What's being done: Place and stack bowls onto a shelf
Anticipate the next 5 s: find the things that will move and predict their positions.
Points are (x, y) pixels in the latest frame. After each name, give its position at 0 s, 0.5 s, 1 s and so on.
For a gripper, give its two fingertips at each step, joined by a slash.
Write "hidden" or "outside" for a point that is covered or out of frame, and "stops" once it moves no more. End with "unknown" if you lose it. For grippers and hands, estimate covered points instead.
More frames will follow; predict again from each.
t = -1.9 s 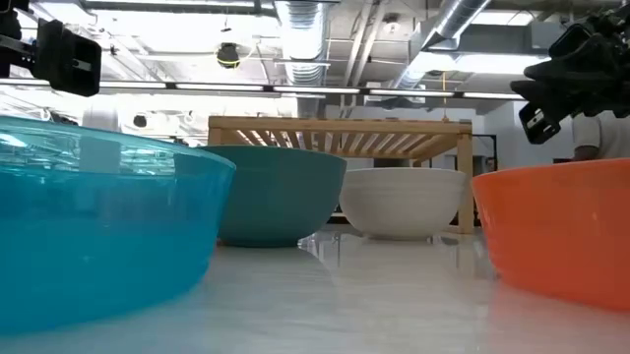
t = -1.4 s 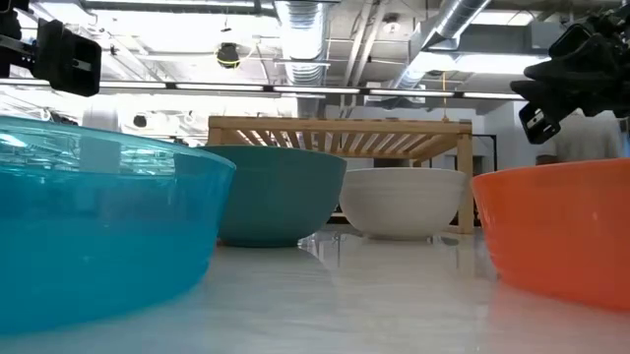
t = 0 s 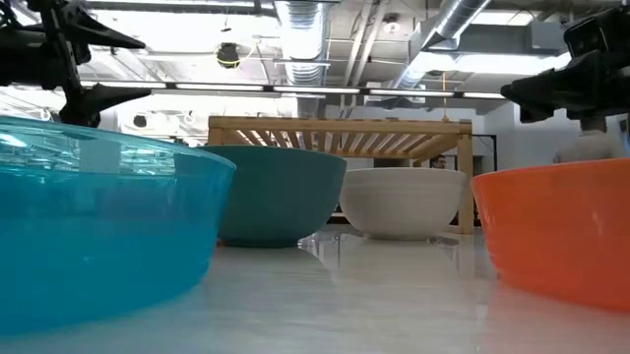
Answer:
robot's left gripper: (149, 87)/(143, 46) (149, 96)/(149, 57) (147, 33)/outside outside outside outside outside (160, 49)/(171, 9) (128, 131)/(148, 112) (139, 194)/(150, 191) (131, 220)/(138, 217)
robot's right gripper: (511, 91)/(500, 96) (510, 84)/(502, 98) outside/(506, 7) (525, 8)/(523, 22) (605, 82)/(595, 101) (616, 180)/(599, 189) outside/(623, 205) (626, 195)/(617, 204) (565, 151)/(561, 169) (501, 81)/(502, 107) (501, 82)/(502, 107)

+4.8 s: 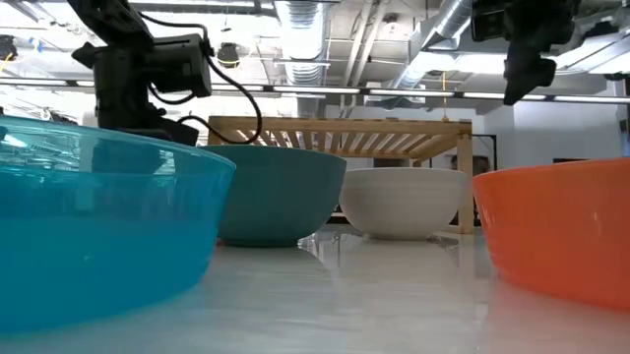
pink plastic bowl: hidden hidden (177, 174) (221, 74) (249, 26) (266, 24) (272, 23) (273, 32) (289, 74) (292, 98) (283, 105)
robot's left gripper: (130, 222)/(138, 221) (139, 206)/(139, 206) (138, 172)/(138, 172) (196, 70)/(196, 70) (230, 17)/(230, 17) (244, 12)/(244, 12) (250, 8)/(251, 8) outside outside outside outside
robot's right gripper: (505, 79)/(505, 106) (479, 87)/(486, 109) (407, 101)/(418, 121) (330, 29)/(343, 49) outside/(308, 11) (287, 8)/(304, 16) (300, 17)/(300, 17) (299, 34)/(300, 34) (301, 78)/(301, 78) (309, 100)/(310, 100) (294, 119)/(294, 119)

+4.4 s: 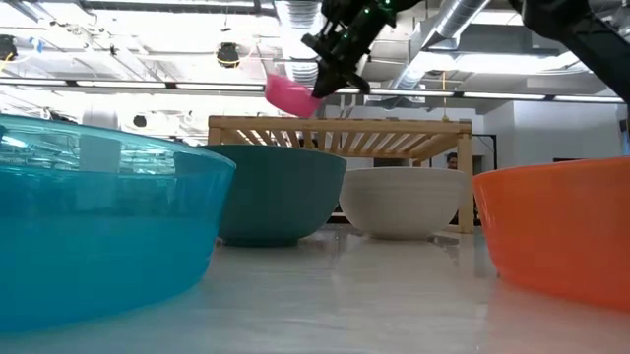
pink plastic bowl: (293, 96) (284, 104) (275, 111) stops
lime green plastic bowl: hidden hidden hidden hidden hidden hidden hidden hidden hidden (160, 86) (211, 22)
robot's left gripper: outside outside outside (138, 40)/(127, 9) outside outside outside outside outside (81, 107)/(81, 107) (189, 22)/(189, 22)
robot's right gripper: (310, 99)/(311, 99) (296, 118)/(297, 119) (290, 114)/(297, 118) (329, 30)/(339, 43) (346, 19)/(355, 33) (350, 26)/(360, 39) (351, 26)/(361, 40) (354, 27)/(362, 41) (356, 29)/(365, 42) (354, 26)/(363, 40) outside/(341, 15)

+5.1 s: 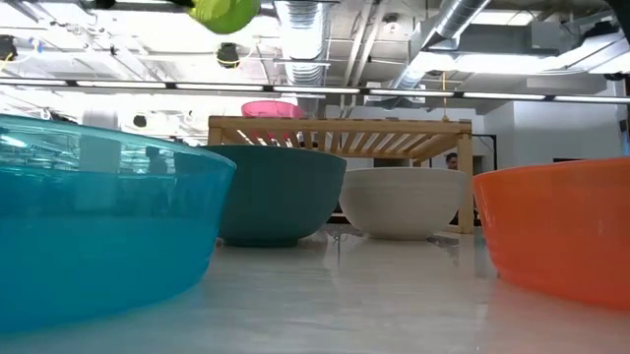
lime green plastic bowl: (223, 6) (246, 3) (269, 0) (275, 0) (274, 0) (271, 26) (269, 64) (270, 81) (276, 86) (275, 95) (276, 100)
robot's left gripper: (195, 4)/(195, 4) outside outside outside outside outside outside stops
robot's right gripper: outside outside outside outside outside (295, 23)/(295, 23) (290, 88)/(291, 88) (294, 95)/(294, 95) (296, 96)/(297, 97) (292, 107)/(293, 107) (294, 108)/(298, 110)

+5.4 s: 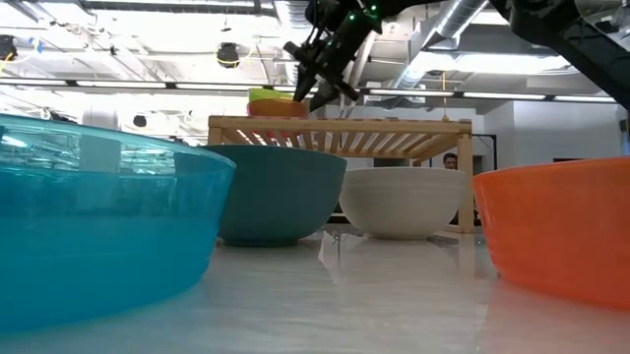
lime green plastic bowl: (278, 103) (278, 103) (278, 103) (278, 105) (278, 106) (278, 106) (278, 106) (277, 110) (277, 112) stops
robot's right gripper: (293, 104)/(305, 112) (287, 70)/(294, 75) (283, 87)/(283, 88) (275, 90)/(275, 90) (276, 66)/(277, 66) (303, 50)/(303, 50) (291, 67)/(291, 67) (282, 96)/(282, 96) (279, 87)/(279, 87) (276, 103)/(276, 103) (274, 112)/(274, 112)

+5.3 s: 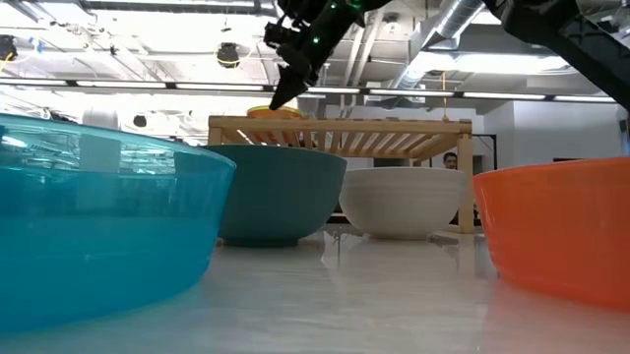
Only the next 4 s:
orange plastic bowl: (589, 233) (589, 233) (589, 233) (589, 233) (589, 233) (589, 233) (571, 212) (511, 134) (379, 8)
robot's left gripper: outside outside outside outside outside (220, 0)/outside (220, 1)/outside (215, 5)/outside (233, 58)/(240, 54)
robot's right gripper: (274, 110)/(274, 110) (284, 88)/(285, 89) (347, 10)/(348, 12) outside outside/(509, 16) (539, 140)/(522, 159) (542, 256)/(519, 251) (522, 176)/(521, 176) (368, 35)/(369, 35)

